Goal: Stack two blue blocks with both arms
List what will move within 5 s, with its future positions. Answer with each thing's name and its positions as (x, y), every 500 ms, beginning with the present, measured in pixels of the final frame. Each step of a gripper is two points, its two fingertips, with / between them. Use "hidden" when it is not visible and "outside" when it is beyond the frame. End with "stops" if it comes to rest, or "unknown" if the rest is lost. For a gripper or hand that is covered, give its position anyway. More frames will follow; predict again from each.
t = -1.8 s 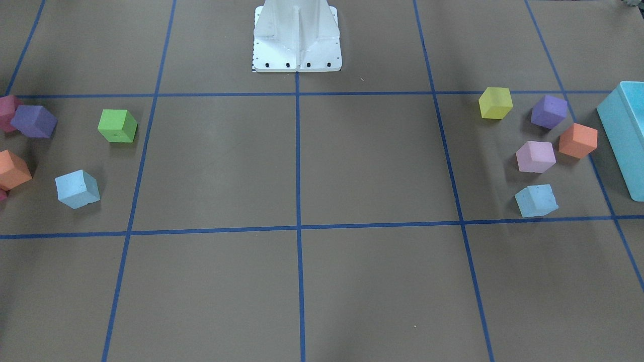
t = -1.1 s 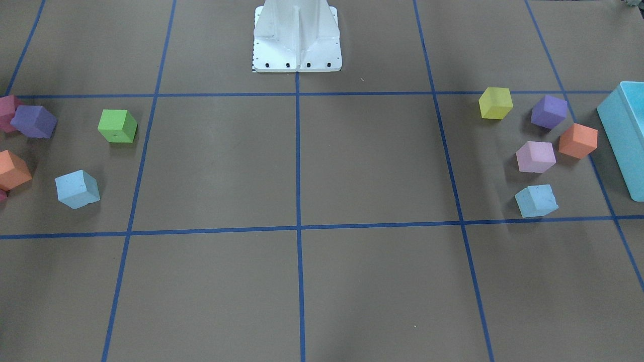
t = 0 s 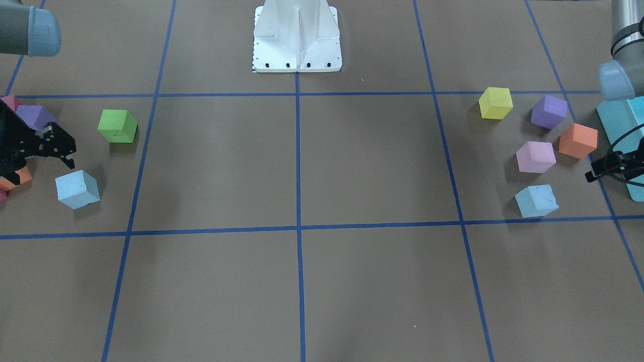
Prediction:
light blue block: (77, 189) (77, 189) (77, 189) (77, 189) (77, 189) (77, 189) (77, 189) (98, 186) (132, 181) (166, 176) (209, 172)
robot's left gripper: (624, 177)/(589, 178) (574, 196)/(541, 200) (565, 198)/(532, 202) (565, 198)/(532, 202) (565, 198)/(533, 202) (565, 198)/(533, 202) (565, 199)/(533, 202) (566, 199)/(533, 202) (566, 198)/(534, 202) (566, 197)/(534, 202) (557, 200)/(527, 204)
robot's right gripper: (71, 166)/(21, 181) (79, 166)/(31, 180) (85, 167)/(39, 180) (100, 180)/(60, 194) (94, 181)/(53, 194) (90, 181)/(51, 193) (95, 183)/(58, 194) (96, 187)/(68, 196) (110, 186)/(85, 194) (162, 179)/(137, 185) (234, 164)/(209, 168)

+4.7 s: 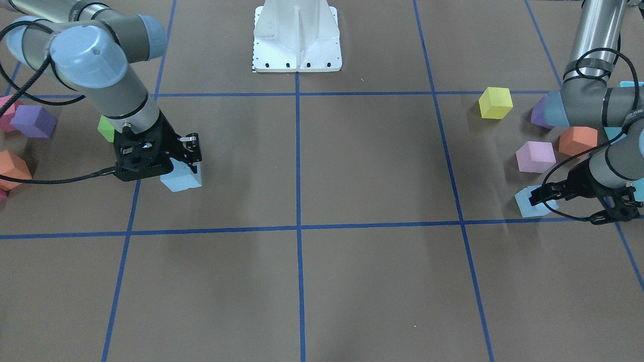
light blue block: (181, 174) (231, 170) (280, 166) (296, 173) (299, 177) stops
light blue block: (536, 201) (533, 202) (528, 202) (507, 199) (452, 191) (415, 186) (382, 182) (349, 178) (330, 174) (316, 169) (302, 165)
robot's left gripper: (564, 198)/(532, 202) (550, 202)/(521, 205) (536, 204)/(518, 206) (518, 199)/(500, 203) (458, 190)/(439, 196) (425, 182)/(406, 187) (401, 179)/(381, 182) (361, 177)/(339, 177) (326, 178)/(305, 177) (314, 167)/(294, 168) (311, 164)/(290, 165)
robot's right gripper: (195, 172)/(170, 177) (256, 163)/(231, 165) (293, 167)/(269, 167) (308, 174)/(284, 174) (310, 180)/(288, 181) (310, 180)/(285, 182) (315, 182)/(278, 185) (263, 195)/(223, 200) (220, 209)/(178, 213) (195, 215)/(151, 217) (180, 217)/(135, 219)

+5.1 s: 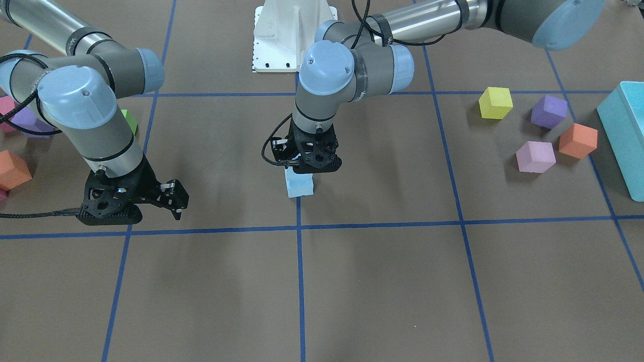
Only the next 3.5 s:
robot's left gripper: (310, 164)/(288, 165) (309, 165)/(288, 166) (311, 166)/(289, 167) (319, 164)/(282, 166) (337, 163)/(299, 165) (441, 171)/(401, 168) (572, 171)/(533, 162) (639, 149)/(602, 140)
robot's right gripper: (178, 218)/(134, 219) (176, 218)/(131, 219) (176, 218)/(131, 219) (175, 218)/(131, 219) (140, 230)/(92, 229) (28, 218)/outside outside outside

